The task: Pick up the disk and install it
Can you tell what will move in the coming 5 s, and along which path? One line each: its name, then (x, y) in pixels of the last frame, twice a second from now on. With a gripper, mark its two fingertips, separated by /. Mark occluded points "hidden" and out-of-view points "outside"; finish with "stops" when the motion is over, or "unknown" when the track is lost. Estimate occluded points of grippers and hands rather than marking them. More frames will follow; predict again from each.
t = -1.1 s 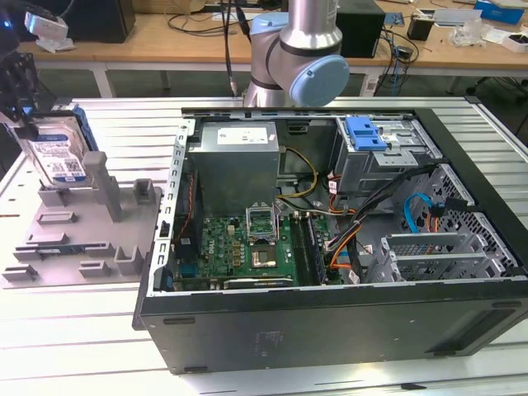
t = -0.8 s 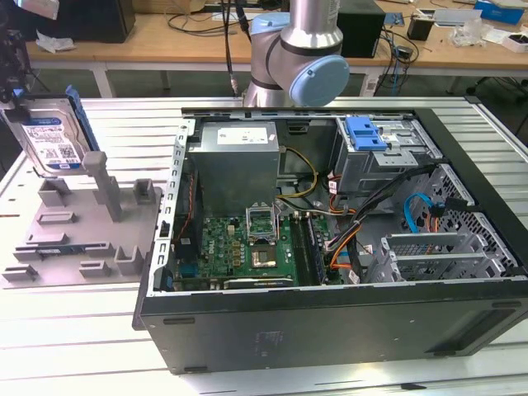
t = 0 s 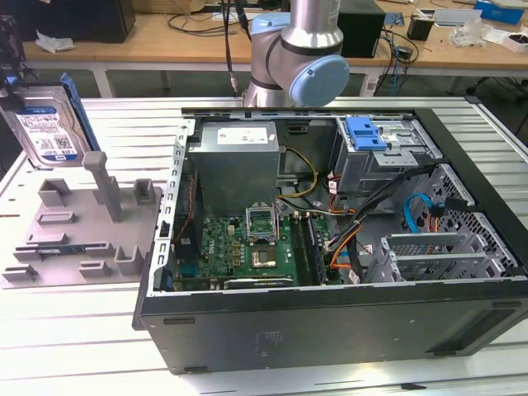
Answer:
hard disk in blue caddy: (48, 125) (44, 114) (39, 103) (35, 93) (31, 82) (28, 76) (28, 75) (28, 76) (34, 75) (40, 74) (45, 71)
gripper: (24, 104)/(16, 114) (20, 96)/(11, 106) (15, 87)/(6, 97) (7, 73)/outside (0, 61)/outside outside outside outside (3, 52)/outside (8, 48)/outside (13, 44)/(3, 53)

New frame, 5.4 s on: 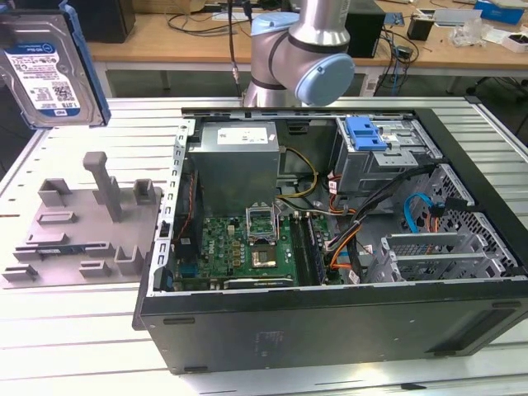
hard disk in blue caddy: (50, 69) (58, 72) (67, 75) (76, 77) (85, 80) (98, 83) (110, 86) (123, 89) (138, 92) (154, 95) (171, 98)
gripper: (16, 44)/(7, 53) (26, 45)/(17, 55) (34, 47)/(25, 57) (44, 50)/(36, 60) (54, 52)/(45, 63) (68, 56)/(60, 66) (82, 59)/(74, 70) (96, 62)/(89, 73) (112, 64)/(106, 76) (126, 67)/(121, 78) (144, 69)/(140, 81)

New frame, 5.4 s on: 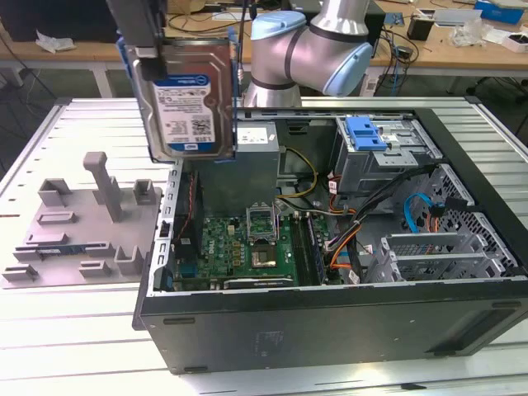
hard disk in blue caddy: (184, 100) (207, 103) (227, 106) (246, 110) (269, 114) (293, 118) (318, 123) (339, 127) (361, 130) stops
gripper: (158, 71)/(155, 83) (182, 74)/(180, 86) (201, 76)/(200, 89) (218, 79)/(218, 92) (238, 82)/(240, 95) (265, 86)/(267, 100) (290, 91)/(295, 105) (317, 95)/(323, 110) (337, 98)/(344, 113) (344, 100)/(351, 115) (344, 100)/(352, 115)

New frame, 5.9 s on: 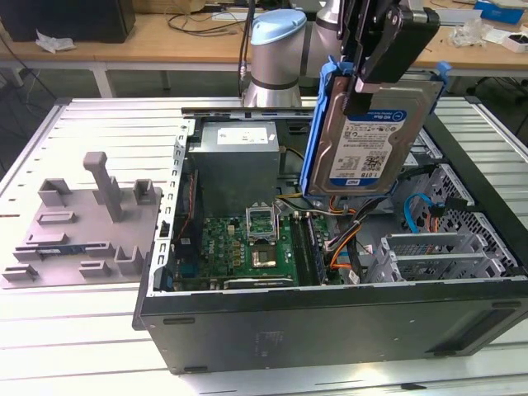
hard disk in blue caddy: (368, 132) (371, 133) (376, 136) (382, 140) (387, 144) (390, 148) (400, 153) (410, 158) (420, 165) (432, 169) (445, 173)
gripper: (345, 100)/(352, 115) (347, 100)/(355, 116) (352, 104)/(360, 120) (356, 108)/(364, 125) (360, 113)/(368, 131) (363, 117)/(372, 136) (370, 120)/(379, 139) (381, 126)/(391, 147) (390, 133)/(400, 154) (402, 137)/(414, 159) (417, 140)/(429, 162)

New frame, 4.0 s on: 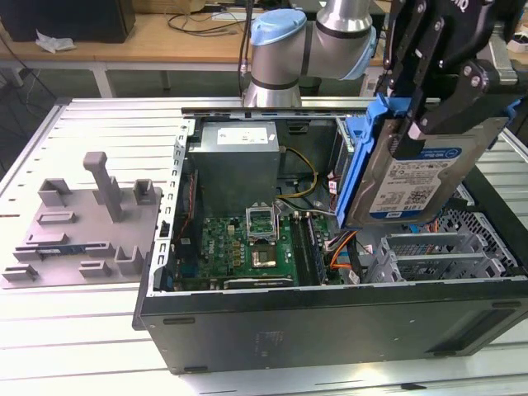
hard disk in blue caddy: (420, 165) (432, 169) (445, 173) (460, 175) (476, 175) (484, 176) (486, 176) (488, 177) stops
gripper: (390, 133)/(400, 154) (402, 137)/(414, 159) (417, 140)/(429, 162) (442, 142)/(456, 165) (457, 143)/(471, 166) (465, 144)/(480, 167) stops

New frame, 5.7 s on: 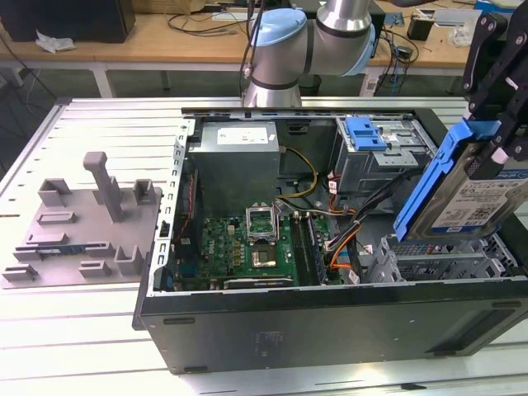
hard disk in blue caddy: (487, 181) (486, 183) (484, 185) (483, 186) (482, 188) (482, 189) (481, 191) (480, 193) (478, 196) (475, 199) (473, 202)
gripper: (464, 151)/(478, 173) (462, 154)/(477, 176) (461, 156)/(475, 178) (459, 157)/(473, 179) (459, 159)/(472, 181) (458, 160)/(472, 182) (458, 162)/(472, 184) (457, 164)/(471, 186) (456, 166)/(469, 188) (454, 168)/(467, 190) (453, 171)/(465, 192)

